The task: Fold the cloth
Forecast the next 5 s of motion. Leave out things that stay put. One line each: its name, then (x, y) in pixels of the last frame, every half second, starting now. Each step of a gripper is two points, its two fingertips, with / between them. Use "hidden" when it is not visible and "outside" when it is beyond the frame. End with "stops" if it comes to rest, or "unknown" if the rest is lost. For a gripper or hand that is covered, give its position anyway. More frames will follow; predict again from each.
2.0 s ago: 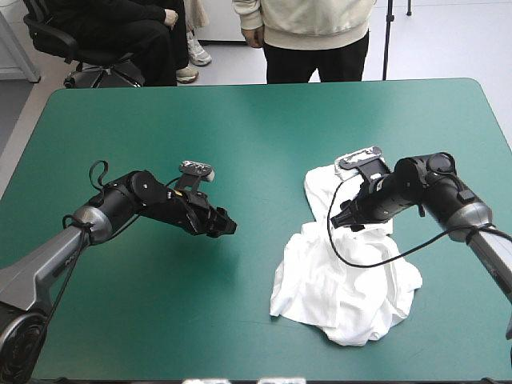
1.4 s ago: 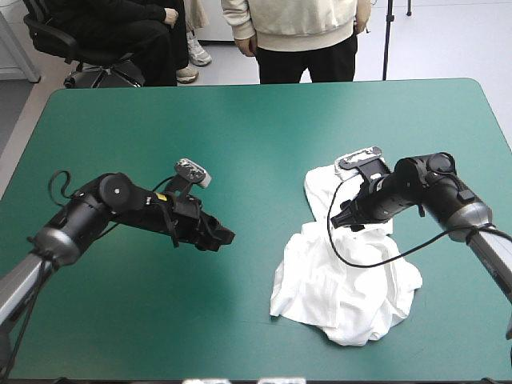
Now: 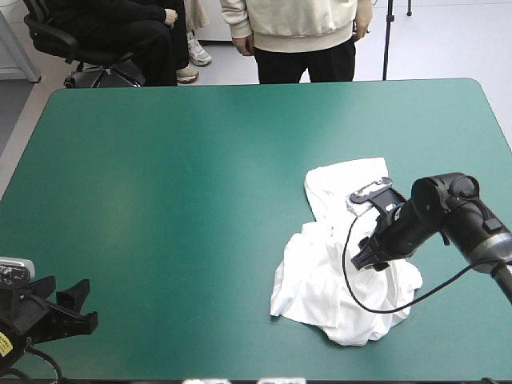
white T-shirt: (346, 260) (346, 259) (320, 246) (267, 232) (222, 230) stops
left gripper: (53, 278)/(87, 281) (55, 276)/(89, 279) (58, 274)/(92, 277) (59, 272)/(94, 274) (59, 271)/(94, 274) (66, 279)/(99, 282) (147, 243)/(141, 267) (154, 253)/(148, 267) (158, 263)/(154, 269) stops
right gripper: (361, 243)/(379, 269) (360, 268)/(373, 277) (335, 257)/(341, 261) (274, 239)/(278, 242) (223, 233)/(228, 236) (241, 212)/(260, 228) (332, 206)/(350, 231) (334, 194)/(351, 219) (334, 182)/(349, 207) (312, 165)/(325, 185) (299, 164)/(309, 182)

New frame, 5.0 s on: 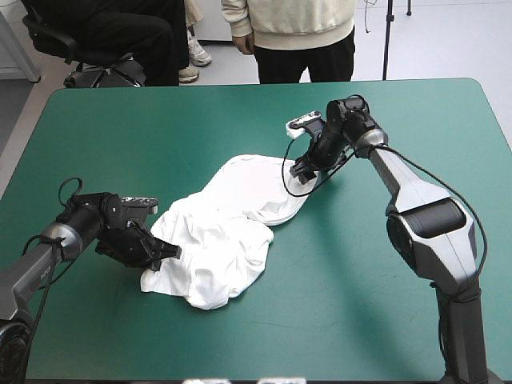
white T-shirt: (222, 230) (222, 230) (225, 204) (230, 152) (234, 142) (231, 208) (242, 224) (248, 232) stops
left gripper: (158, 265)/(154, 269) (157, 259)/(153, 263) (134, 198)/(133, 203) (99, 111)/(102, 118) outside outside outside (159, 108)/(159, 123) (144, 101)/(144, 129) (144, 160)/(144, 185) (145, 218)/(144, 241)
right gripper: (298, 164)/(307, 182) (304, 174)/(308, 178) (335, 134)/(339, 139) (404, 65)/(408, 68) (469, 27)/(475, 27) outside outside (339, 114)/(345, 123) (355, 88)/(364, 109) (368, 111)/(378, 135) (381, 134)/(392, 162)

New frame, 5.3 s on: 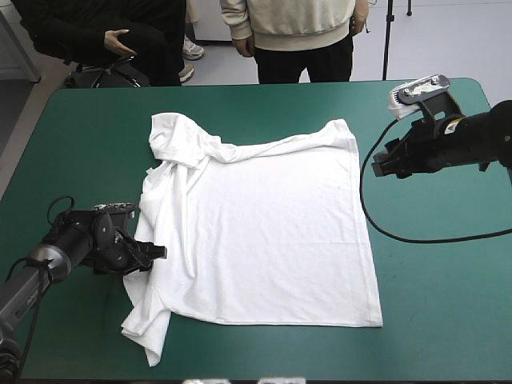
white T-shirt: (248, 232) (221, 228) (193, 224) (166, 223) (146, 225) stops
left gripper: (145, 250)/(144, 270) (96, 231)/(95, 247) (48, 213)/(45, 223) (10, 200)/(8, 206) (1, 199)/(0, 205) outside (91, 155)/(87, 182) (219, 301)/(198, 326) (229, 342)/(208, 365) (224, 336)/(212, 353) (221, 337)/(217, 342)
right gripper: (388, 146)/(400, 176) (385, 146)/(398, 176) (383, 146)/(395, 176) (381, 146)/(394, 176) (380, 146)/(393, 177) (380, 151)/(394, 181) (382, 157)/(397, 185) (382, 157)/(397, 185) (381, 156)/(396, 184) (378, 155)/(393, 183) (358, 151)/(373, 177)

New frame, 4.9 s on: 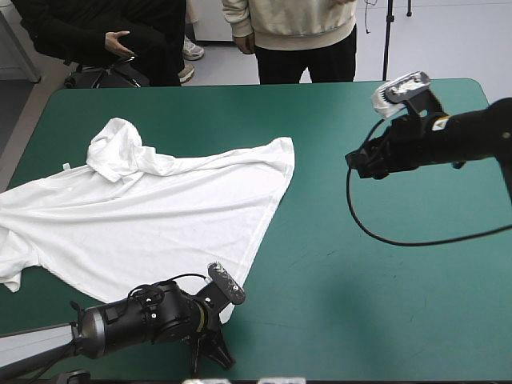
white T-shirt: (146, 225) (146, 225) (146, 225) (146, 225) (147, 225) (155, 214) (205, 154) (273, 123) (283, 144) (266, 81) (262, 73)
left gripper: (221, 337)/(217, 342) (221, 336)/(217, 342) (221, 336)/(217, 341) (221, 335)/(217, 341) (221, 334)/(217, 340) (213, 299)/(211, 305) (158, 128)/(163, 133) (66, 2)/(74, 6) outside outside (169, 6)/(174, 10)
right gripper: (361, 151)/(376, 178) (335, 150)/(348, 173) (309, 150)/(320, 168) (283, 149)/(293, 164) (287, 156)/(293, 164) (292, 147)/(296, 150) (329, 72)/(333, 77) (434, 2)/(439, 6) outside outside (338, 16)/(342, 21)

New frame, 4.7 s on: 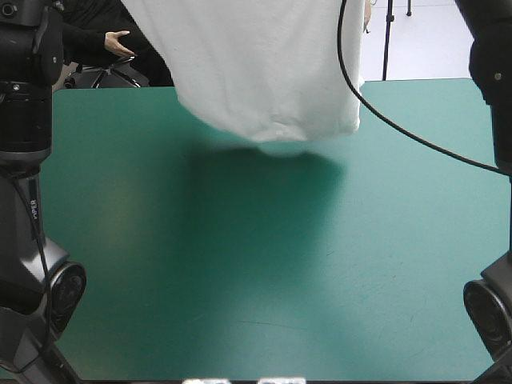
white T-shirt: (260, 58) (262, 83) (261, 123) (260, 144) (257, 167) (257, 200) (257, 223) (257, 232) stops
left gripper: outside (170, 11)/(175, 14) (182, 95)/(186, 99) (170, 163)/(173, 168) (151, 223)/(154, 227) (135, 270)/(137, 275) (131, 308)/(134, 313) (139, 312)/(137, 337) (140, 316)/(135, 345) (138, 320)/(132, 351) (139, 323)/(132, 351)
right gripper: outside (338, 21)/(341, 26) (335, 113)/(337, 118) (344, 163)/(346, 168) (358, 219)/(360, 224) (378, 290)/(379, 296) (382, 321)/(384, 326) (387, 313)/(394, 341) (394, 312)/(404, 347) (401, 315)/(412, 350) (403, 317)/(413, 352)

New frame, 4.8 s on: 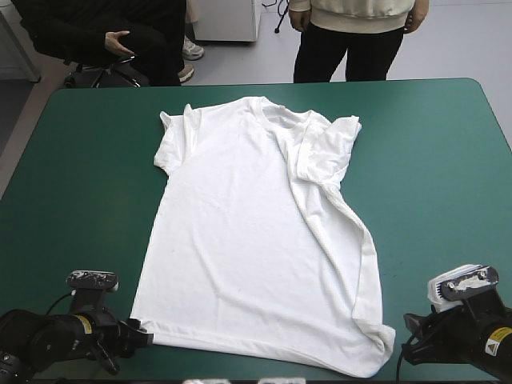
white T-shirt: (258, 234) (258, 234) (258, 234) (258, 234) (258, 234) (258, 234) (257, 217) (257, 161) (252, 144) (248, 141) (250, 68)
left gripper: (138, 322)/(130, 354) (141, 325)/(134, 346) (144, 327)/(139, 339) (146, 329)/(142, 334) (146, 329)/(142, 334) (146, 329)/(142, 334) (141, 290)/(140, 295) (110, 160)/(115, 162) outside outside outside
right gripper: (405, 316)/(417, 352) (399, 319)/(408, 351) (394, 322)/(400, 351) (389, 325)/(397, 353) (383, 324)/(397, 354) (381, 328)/(390, 346) (378, 297)/(381, 302) (383, 172)/(388, 177) outside outside outside

